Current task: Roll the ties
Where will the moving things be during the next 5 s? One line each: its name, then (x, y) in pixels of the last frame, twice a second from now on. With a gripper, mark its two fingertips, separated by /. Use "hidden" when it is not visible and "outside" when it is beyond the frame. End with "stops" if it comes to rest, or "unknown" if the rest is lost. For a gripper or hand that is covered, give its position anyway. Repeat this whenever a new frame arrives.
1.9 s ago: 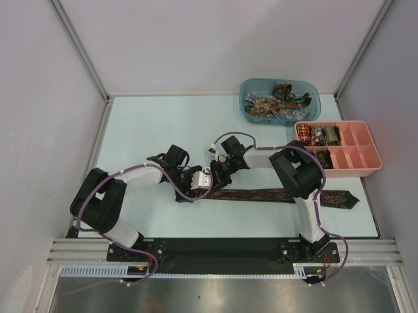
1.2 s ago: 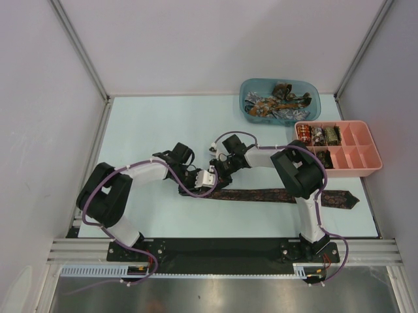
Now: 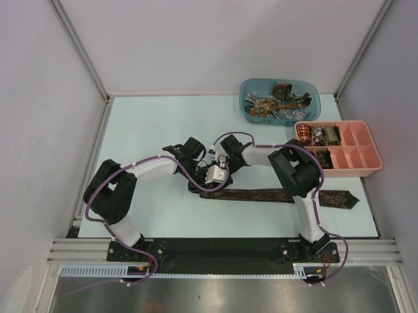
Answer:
robot's right gripper: (209, 194)/(209, 194) (210, 193)/(211, 193) (214, 188)/(215, 188) (211, 191)/(213, 193) (215, 193)/(215, 193) (219, 195)/(219, 195) (219, 194)/(219, 194) (219, 194)/(219, 194) (220, 189)/(223, 190) (217, 187)/(223, 191) (219, 192)/(219, 192)

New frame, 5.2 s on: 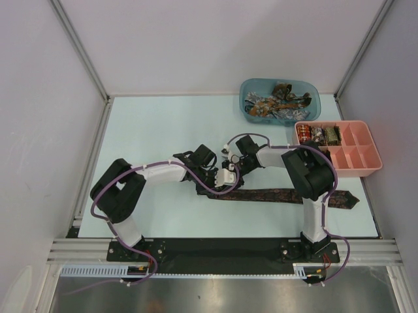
robot's left gripper: (212, 192)/(212, 195) (212, 192)/(212, 195) (212, 192)/(212, 195) (205, 187)/(206, 201) (211, 187)/(211, 200) (219, 191)/(219, 198) (225, 193)/(224, 199) (224, 194)/(224, 199) (224, 194)/(224, 199) (223, 190)/(222, 204) (228, 183)/(229, 201)
robot's right gripper: (218, 192)/(220, 193) (218, 186)/(223, 189) (218, 191)/(218, 192) (221, 194)/(221, 194) (224, 195)/(224, 195) (225, 196)/(225, 196) (226, 196)/(226, 196) (232, 187)/(235, 188) (230, 190)/(234, 192) (238, 196)/(238, 196) (239, 195)/(239, 195)

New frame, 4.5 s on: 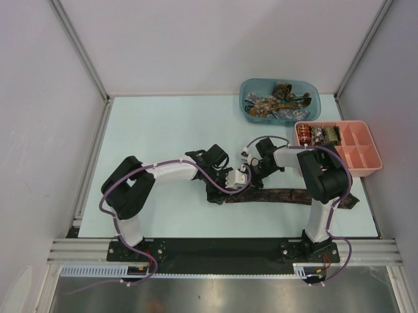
robot's left gripper: (222, 189)/(222, 204) (228, 184)/(229, 200) (229, 192)/(229, 195) (225, 187)/(226, 199) (229, 188)/(230, 195) (239, 188)/(240, 195) (240, 188)/(240, 196) (240, 189)/(240, 194) (239, 192)/(239, 196) (240, 192)/(239, 197) (238, 187)/(237, 205)
robot's right gripper: (238, 196)/(238, 196) (239, 195)/(239, 195) (239, 193)/(239, 193) (238, 191)/(238, 191) (238, 193)/(238, 193) (238, 193)/(238, 193) (238, 193)/(238, 193) (239, 192)/(239, 192) (247, 186)/(252, 188) (244, 192)/(248, 193) (247, 194)/(247, 194)

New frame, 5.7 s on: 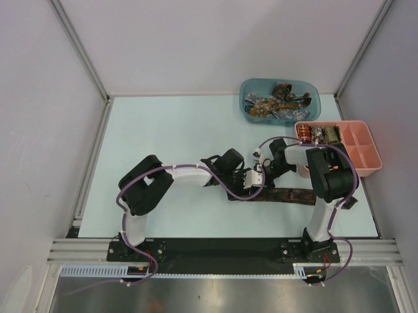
robot's left gripper: (245, 188)/(244, 200) (239, 191)/(239, 195) (238, 192)/(238, 195) (236, 187)/(236, 198) (235, 187)/(236, 202) (242, 185)/(245, 198) (241, 187)/(242, 197) (237, 190)/(237, 198) stops
robot's right gripper: (249, 196)/(249, 196) (245, 186)/(249, 188) (242, 185)/(247, 187) (245, 189)/(245, 189) (248, 190)/(248, 190) (248, 191)/(248, 191) (246, 191)/(246, 191) (240, 191)/(240, 191) (251, 186)/(254, 187) (243, 191)/(247, 193) (244, 192)/(244, 192)

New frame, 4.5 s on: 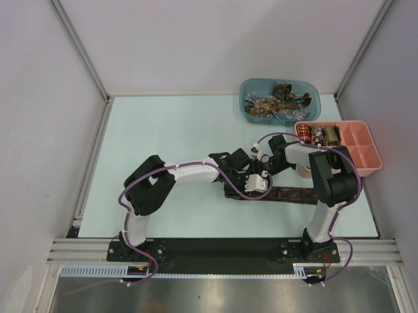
robot's left gripper: (238, 191)/(237, 199) (238, 189)/(237, 201) (237, 184)/(237, 201) (246, 192)/(246, 197) (239, 194)/(239, 201) (241, 192)/(242, 202) (242, 193)/(242, 202) (240, 192)/(240, 203) (235, 190)/(236, 202) (241, 192)/(241, 202) (242, 193)/(242, 201)
robot's right gripper: (243, 190)/(247, 192) (243, 192)/(243, 192) (251, 195)/(251, 195) (248, 195)/(248, 195) (240, 198)/(240, 198) stops

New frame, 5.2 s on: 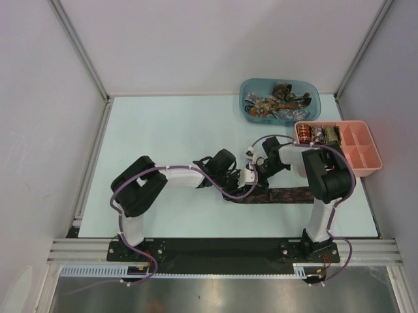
dark patterned tie: (286, 195) (286, 195) (286, 195) (288, 195) (290, 195) (290, 195) (284, 196) (269, 195) stops
robot's left gripper: (242, 193)/(242, 201) (243, 194)/(243, 201) (243, 194)/(243, 201) (243, 192)/(243, 202) (235, 189)/(236, 206) (243, 187)/(245, 205) (248, 193)/(248, 198) (230, 190)/(230, 195) (229, 191)/(229, 197) (229, 189)/(229, 198) (230, 183)/(231, 200)
robot's right gripper: (242, 195)/(244, 195) (243, 191)/(247, 193) (240, 194)/(241, 195) (244, 194)/(244, 194) (252, 196)/(252, 196) (255, 197)/(255, 197) (249, 196)/(249, 196) (240, 181)/(243, 182) (234, 184)/(239, 187) (236, 191)/(236, 191) (242, 194)/(242, 194)

